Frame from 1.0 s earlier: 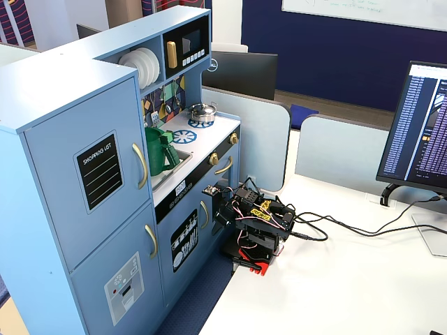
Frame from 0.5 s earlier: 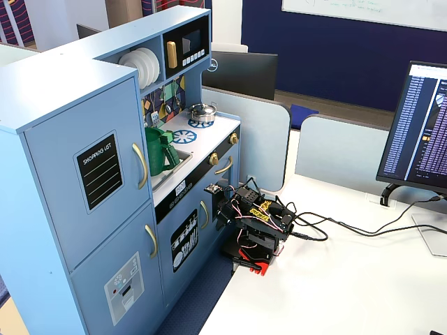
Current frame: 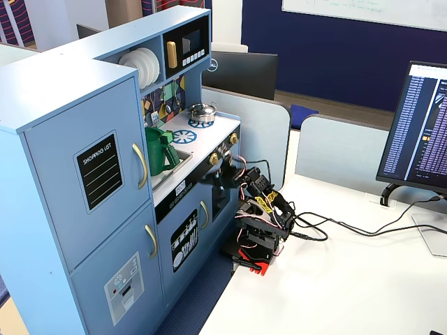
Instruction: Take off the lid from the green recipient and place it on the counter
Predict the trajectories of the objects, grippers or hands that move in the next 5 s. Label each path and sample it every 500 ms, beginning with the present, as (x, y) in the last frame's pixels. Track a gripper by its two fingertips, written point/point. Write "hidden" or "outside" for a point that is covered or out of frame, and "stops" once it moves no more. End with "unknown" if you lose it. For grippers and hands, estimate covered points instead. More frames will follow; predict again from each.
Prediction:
green lid: (154, 135) (154, 135) (154, 135) (154, 135) (154, 135) (153, 131) (161, 125) (173, 132) (185, 138) (188, 140) (188, 140)
black robot gripper: (198, 181)/(205, 176) (177, 158)/(189, 147) (166, 151)/(178, 138) (163, 145)/(172, 134) (161, 140)/(168, 131) (157, 132)/(165, 125) (169, 128)/(176, 120) (180, 134)/(186, 128) (192, 141)/(197, 136) (187, 151)/(204, 143) (199, 200)/(205, 195)

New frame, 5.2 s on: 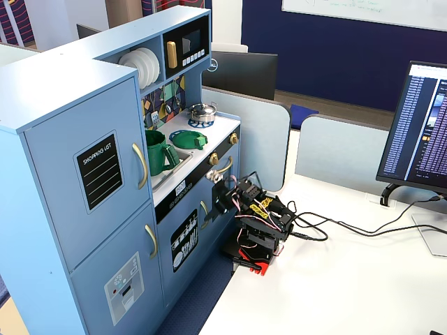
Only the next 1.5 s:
black robot gripper: (204, 221)/(206, 217) (207, 226)/(208, 222) (209, 231)/(211, 228) (211, 234)/(212, 231)

